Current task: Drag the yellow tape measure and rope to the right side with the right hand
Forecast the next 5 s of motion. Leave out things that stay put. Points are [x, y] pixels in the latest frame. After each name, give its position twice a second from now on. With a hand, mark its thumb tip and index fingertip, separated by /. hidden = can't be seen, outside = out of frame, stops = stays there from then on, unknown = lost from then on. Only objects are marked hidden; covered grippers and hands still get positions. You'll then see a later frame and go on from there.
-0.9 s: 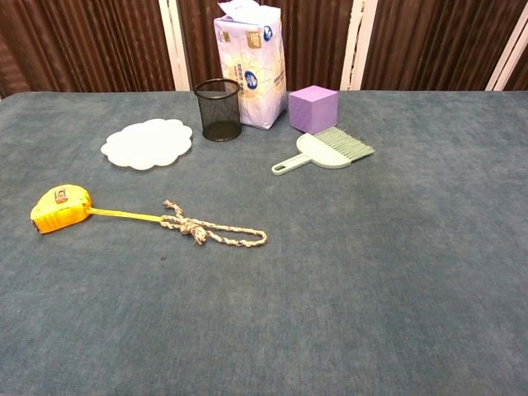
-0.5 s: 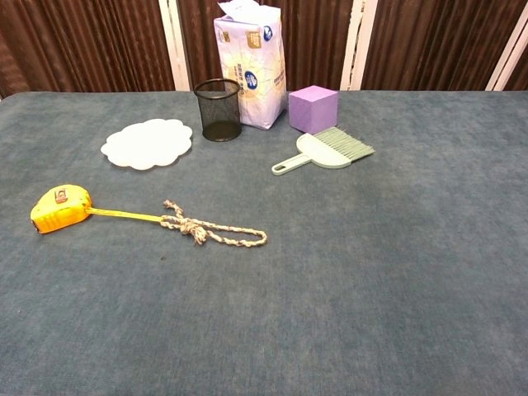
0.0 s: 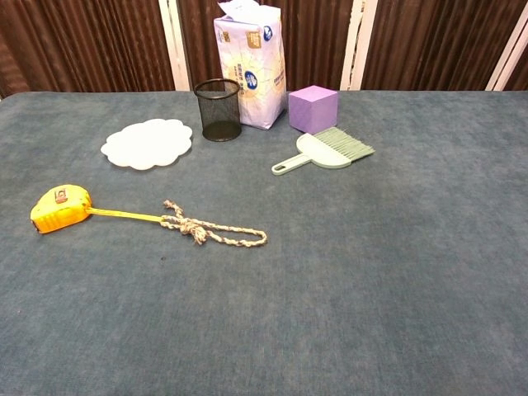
yellow tape measure: [68, 210] [68, 210] [68, 210] [68, 210] [68, 210] [68, 210] [72, 210] [87, 213] [137, 220] [223, 229] [352, 238]
knotted braided rope: [207, 230] [207, 230] [207, 230] [207, 230] [207, 230] [208, 231] [213, 234] [230, 236] [290, 228] [380, 234] [511, 229]
five-fingered robot hand: outside outside [297, 252]/[256, 191] [280, 255]/[256, 219] [269, 253]/[254, 235] [268, 256]/[260, 241] [269, 257]/[269, 249] [283, 255]/[291, 247] [346, 238]/[357, 230] [441, 237]/[454, 228] outside

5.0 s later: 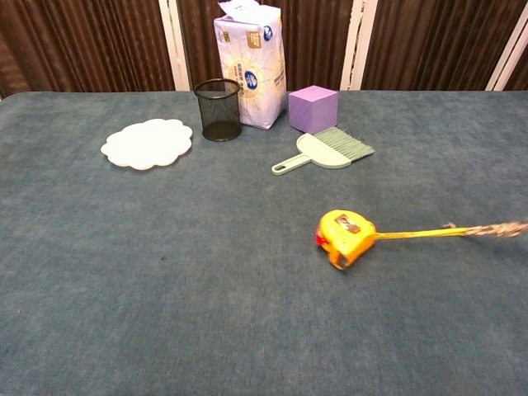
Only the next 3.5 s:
yellow tape measure: [352, 238] [426, 242] [455, 243] stops

